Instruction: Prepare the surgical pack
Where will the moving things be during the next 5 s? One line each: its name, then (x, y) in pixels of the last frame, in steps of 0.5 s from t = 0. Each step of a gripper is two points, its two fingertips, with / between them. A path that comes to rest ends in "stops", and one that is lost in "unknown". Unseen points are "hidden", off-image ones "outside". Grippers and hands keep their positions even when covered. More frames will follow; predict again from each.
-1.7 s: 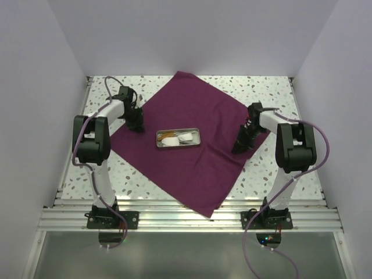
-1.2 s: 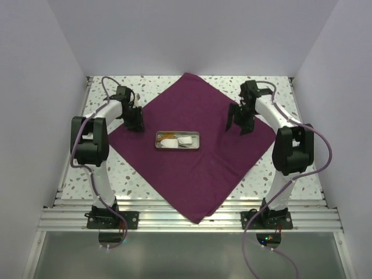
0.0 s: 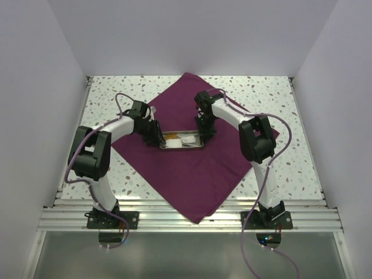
purple cloth: (192, 143) (192, 143) (192, 143) (192, 143) (192, 143) (192, 143) (192, 143) (192, 143) (192, 143) (192, 138) (192, 129)
metal instrument tray: (181, 140) (195, 138) (199, 141) (197, 142) (192, 142) stops
robot's left gripper: (161, 145)/(166, 143) (174, 144)/(179, 143) (177, 147)/(182, 145) (176, 148)/(181, 146) (171, 148)/(177, 145) (161, 144)/(177, 139) (151, 140)/(168, 135) (151, 150)/(167, 145) (144, 153)/(161, 146) (136, 146)/(155, 141) (134, 142)/(154, 138)
robot's right gripper: (201, 143)/(203, 143) (215, 141)/(215, 141) (219, 145)/(219, 145) (217, 145)/(218, 145) (211, 146)/(215, 146) (208, 141)/(226, 140) (217, 194)/(235, 196) (201, 211)/(217, 215) (197, 210)/(210, 217) (199, 190)/(199, 190) (194, 129)/(194, 129)

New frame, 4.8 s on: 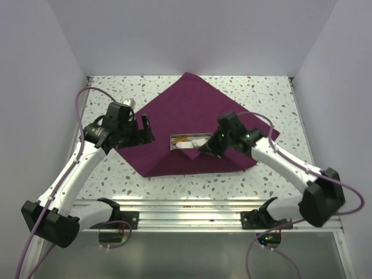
purple cloth: (192, 133) (191, 125) (191, 124) (191, 124) (191, 124) (191, 124) (191, 124) (191, 124) (193, 124) (196, 123) (200, 123)
robot's left gripper: (134, 144)/(154, 139) (136, 136)/(157, 133) (135, 135)/(155, 131) (135, 135)/(155, 131) (134, 136)/(154, 132) (129, 137)/(147, 133) (99, 142)/(117, 134) (101, 142)/(115, 136) (110, 138)/(114, 136) (121, 128)/(121, 128) (158, 109)/(158, 109)
robot's right gripper: (200, 150)/(200, 150) (198, 112)/(198, 112) (197, 115)/(198, 115) (197, 113)/(197, 113) (192, 106)/(201, 112) (201, 111)/(203, 112) (212, 125)/(212, 125) (219, 132)/(219, 132) (220, 132)/(220, 132) (231, 140)/(231, 140) (236, 149)/(236, 149)

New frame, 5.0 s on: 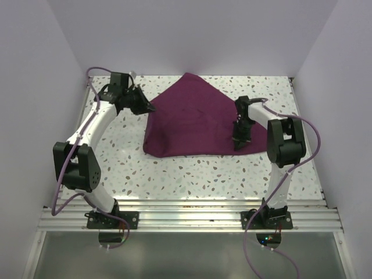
robot's left gripper: (155, 110)/(155, 110) (194, 118)/(194, 118) (203, 119)/(203, 119) (207, 122)/(207, 122) (209, 123)/(209, 123) (210, 125)/(210, 125) (206, 125)/(215, 122) (169, 127)/(177, 125) (151, 131)/(160, 128) (154, 141)/(159, 138) (164, 136)/(169, 133)
robot's right gripper: (236, 149)/(236, 149) (235, 149)/(235, 149) (235, 150)/(235, 150) (234, 150)/(234, 150) (234, 150)/(234, 150) (234, 150)/(234, 150) (234, 149)/(234, 149) (217, 123)/(226, 126) (209, 128)/(217, 131) (211, 118)/(211, 118) (212, 123)/(212, 123)

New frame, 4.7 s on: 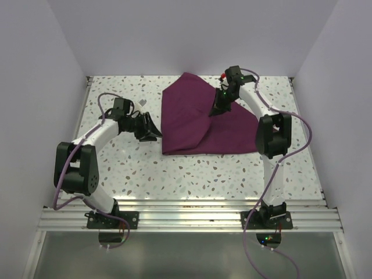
purple cloth: (206, 121) (206, 121) (206, 121) (206, 121) (206, 121) (206, 121) (205, 121) (205, 121) (198, 119) (192, 118) (191, 118)
robot's left gripper: (157, 139)/(162, 136) (172, 141)/(177, 138) (173, 143)/(177, 140) (171, 155)/(175, 153) (170, 149)/(174, 147) (168, 143)/(173, 142) (165, 143)/(171, 142) (155, 139)/(160, 136) (147, 137)/(153, 134) (147, 137)/(153, 134) (148, 144)/(154, 141)
robot's right gripper: (210, 116)/(210, 116) (214, 130)/(214, 130) (214, 129)/(214, 129) (214, 127)/(214, 127) (216, 121)/(228, 126) (270, 121)/(281, 129) (268, 128)/(280, 136) (271, 129)/(272, 129) (221, 100)/(221, 100) (187, 108)/(188, 108) (180, 109)/(180, 109)

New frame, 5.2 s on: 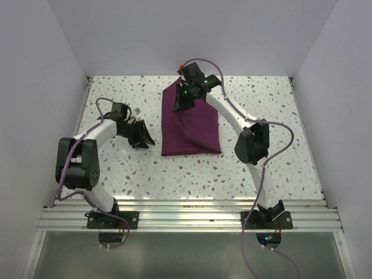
robot's left gripper: (149, 147)/(154, 144) (149, 147)/(155, 144) (149, 147)/(155, 144) (148, 147)/(154, 144) (153, 131)/(155, 130) (163, 126)/(163, 126) (164, 114)/(164, 114) (175, 115)/(175, 115) (174, 112)/(174, 112) (184, 111)/(184, 111) (180, 116)/(180, 116)
robot's right gripper: (174, 111)/(175, 111) (167, 119)/(167, 119) (166, 122)/(166, 122) (161, 124)/(167, 124) (188, 104)/(192, 105) (204, 113)/(204, 113) (195, 105)/(195, 105) (204, 112)/(204, 112) (205, 114)/(205, 114) (205, 111)/(205, 111) (206, 116)/(206, 116)

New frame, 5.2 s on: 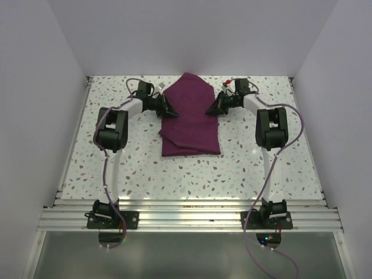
purple cloth: (189, 117) (189, 117) (189, 117) (189, 117) (189, 117) (189, 117) (189, 117) (189, 118) (189, 123) (189, 131) (190, 137)
robot's left gripper: (178, 115)/(178, 115) (171, 116)/(171, 116) (171, 110)/(171, 110) (168, 110)/(168, 110) (161, 90)/(168, 84) (165, 91)/(173, 86) (166, 91)/(170, 88) (168, 91)/(168, 91) (167, 88)/(167, 88) (165, 108)/(165, 108) (163, 128)/(163, 128)
robot's right gripper: (206, 113)/(206, 113) (208, 117)/(208, 117) (209, 112)/(209, 112) (211, 111)/(213, 112) (211, 86)/(219, 93) (209, 86)/(216, 92) (207, 88)/(212, 92) (209, 92)/(209, 92) (209, 92)/(209, 93) (213, 106)/(213, 106) (217, 129)/(217, 129)

